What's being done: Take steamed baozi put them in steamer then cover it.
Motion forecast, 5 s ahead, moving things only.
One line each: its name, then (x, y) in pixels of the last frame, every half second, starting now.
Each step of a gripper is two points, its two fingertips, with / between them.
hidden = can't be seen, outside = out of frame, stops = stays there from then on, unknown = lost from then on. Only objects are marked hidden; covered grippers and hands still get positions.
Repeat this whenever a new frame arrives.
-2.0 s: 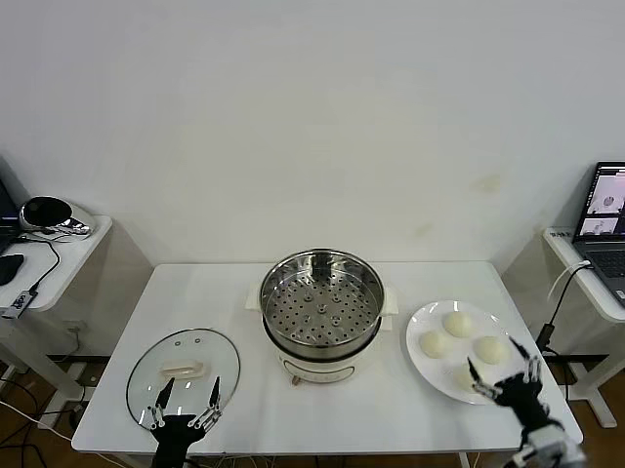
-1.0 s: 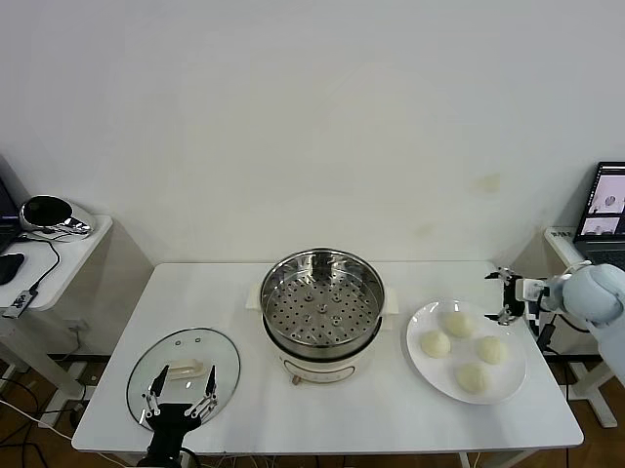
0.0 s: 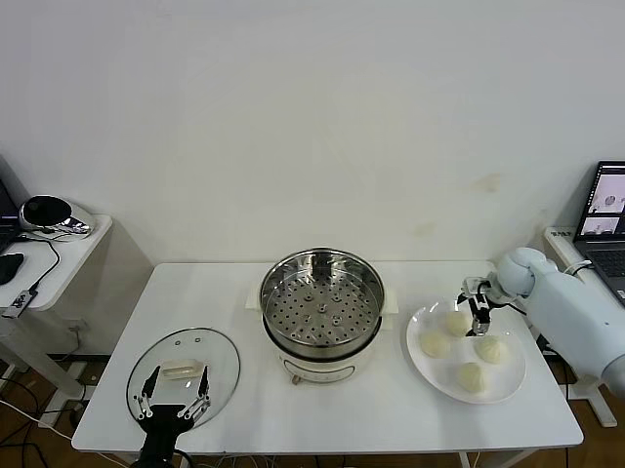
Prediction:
white baozi: (459, 324) (457, 323) (458, 313) (440, 277) (375, 250) (331, 251) (318, 268) (317, 274) stops
robot's left gripper: (158, 365)/(205, 366) (157, 365)/(204, 366) (154, 365)/(202, 365) (157, 363)/(204, 363) (150, 358)/(197, 357) (143, 358)/(192, 356) (143, 357)/(192, 355) (143, 355)/(192, 354) (148, 347)/(197, 347) (150, 342)/(199, 342) (144, 348)/(194, 348)
robot's right gripper: (458, 308)/(466, 338) (457, 314)/(463, 337) (458, 304)/(463, 324) (430, 241)/(437, 262) (352, 228)/(366, 247) (314, 251)/(333, 265) (308, 268)/(330, 277) (306, 259)/(337, 272) (356, 230)/(379, 260) (437, 278)/(452, 315) (447, 308)/(459, 343)

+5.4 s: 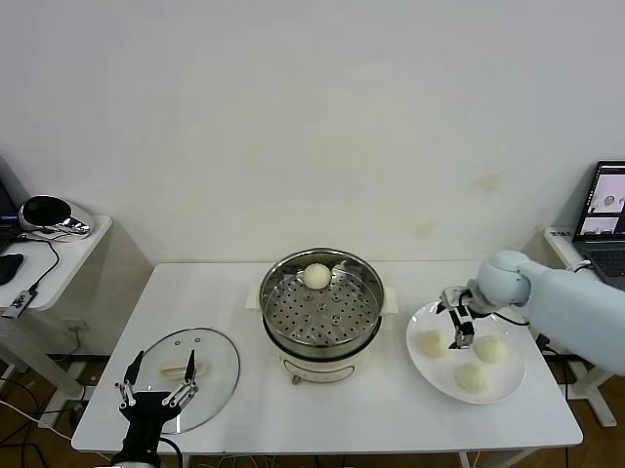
white baozi: (435, 343) (434, 341) (433, 340) (431, 302) (382, 270) (324, 273) (291, 292) (284, 301) stops
robot's left gripper: (140, 350)/(190, 349) (141, 351)/(191, 350) (141, 352)/(191, 351) (145, 347)/(194, 347) (142, 342)/(192, 342) (138, 341)/(189, 340) (137, 340)/(188, 339) (139, 338)/(190, 338) (147, 337)/(197, 337) (149, 343)/(199, 344) (149, 350)/(199, 350)
robot's right gripper: (437, 321)/(448, 354) (429, 330)/(438, 359) (432, 331)/(439, 353) (436, 290)/(441, 313) (369, 250)/(374, 276) (311, 267)/(313, 291) (288, 287)/(289, 311) (297, 271)/(299, 306) (389, 264)/(398, 300) (463, 309)/(476, 347) (476, 349)/(490, 387)

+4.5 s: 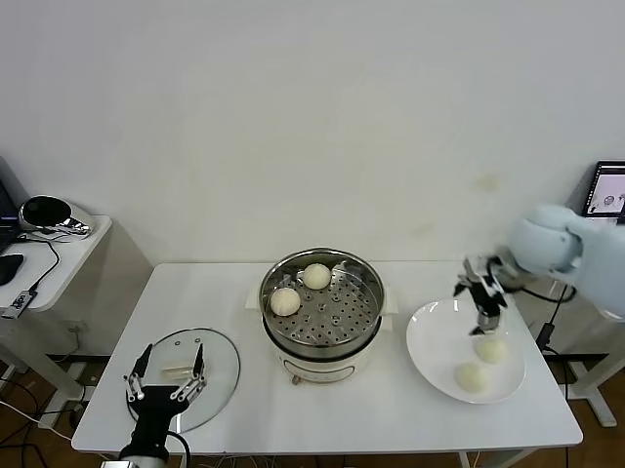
white baozi: (473, 377) (473, 377) (473, 377) (473, 377) (473, 336) (419, 271) (351, 292) (320, 318) (316, 330) stops
robot's left gripper: (149, 343)/(199, 344) (149, 350)/(199, 350) (147, 350)/(197, 350) (148, 349)/(198, 349) (150, 347)/(200, 347) (148, 345)/(198, 345) (140, 341)/(192, 339) (135, 340)/(188, 338) (136, 341)/(189, 338) (144, 338)/(196, 337) (151, 337)/(202, 338)
robot's right gripper: (463, 309)/(476, 347) (476, 349)/(490, 387) (473, 364)/(487, 399) (472, 366)/(482, 393) (469, 316)/(477, 343) (399, 245)/(410, 272) (324, 277)/(346, 298) (304, 319)/(332, 330) (299, 324)/(337, 334) (351, 270)/(385, 293) (442, 273)/(461, 308)

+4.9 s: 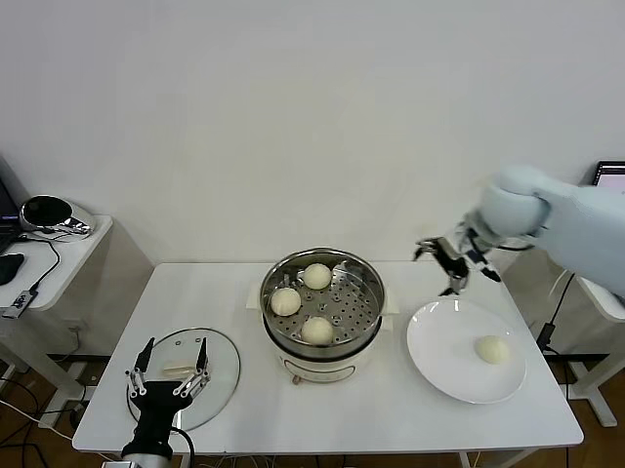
white baozi: (491, 349) (491, 349) (491, 349) (491, 349) (491, 346) (488, 321) (412, 274) (357, 271) (340, 293) (341, 301) (342, 301)
robot's right gripper: (425, 267)/(447, 301) (481, 299)/(493, 335) (497, 327)/(506, 362) (495, 333)/(502, 365) (490, 338)/(496, 363) (484, 308)/(488, 331) (410, 246)/(414, 272) (354, 260)/(355, 286) (342, 287)/(343, 312) (345, 289)/(346, 315) (351, 268)/(350, 304)

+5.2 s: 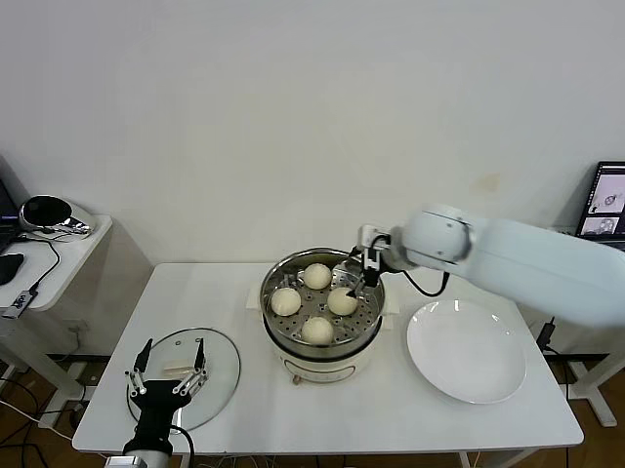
glass lid with cream handle: (184, 380) (184, 380) (184, 380) (184, 380) (184, 380) (183, 380) (181, 380) (180, 380) (163, 355) (166, 304) (231, 284)
robot's left gripper: (149, 338)/(199, 337) (146, 343)/(196, 343) (131, 358)/(170, 375) (143, 363)/(158, 389) (163, 352)/(171, 377) (173, 334)/(180, 359) (176, 335)/(182, 351) (173, 342)/(175, 345) (154, 321)/(156, 323) (142, 258)/(144, 260) (226, 236)/(228, 239)
robot's right gripper: (351, 258)/(346, 295) (372, 226)/(347, 258) (468, 243)/(428, 258) (572, 294)/(522, 295) (587, 317)/(534, 314) (592, 328)/(539, 324) (585, 332)/(533, 329) (581, 331)/(528, 328) (574, 329)/(522, 327) (553, 333)/(502, 332) (534, 331)/(485, 332)

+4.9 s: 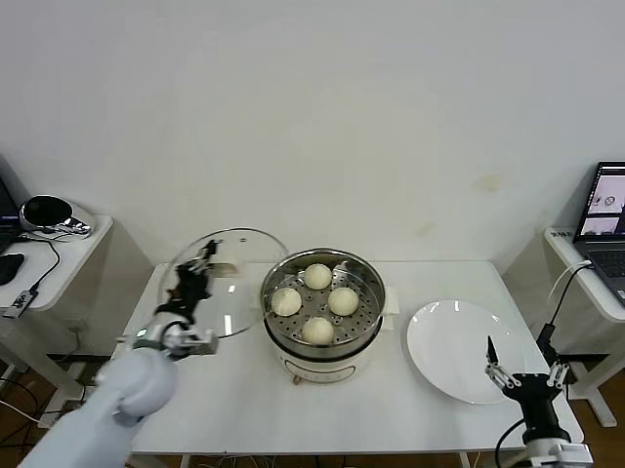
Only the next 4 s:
glass lid with cream handle: (225, 284) (257, 287) (290, 290) (322, 293) stops
robot's left gripper: (207, 238)/(209, 241) (287, 241)/(288, 244) (313, 245)/(313, 248) (319, 250)/(319, 253) (320, 253)/(321, 256) (322, 252)/(323, 260) (307, 256)/(315, 282) (239, 287)/(277, 312) (187, 361)/(232, 368)
robot's right gripper: (537, 331)/(487, 332) (526, 334)/(477, 335) (519, 335)/(471, 337) (516, 338)/(469, 339) (512, 339)/(465, 341) (510, 338)/(463, 341) (507, 339)/(460, 342) (493, 343)/(448, 348) (461, 370)/(418, 378)

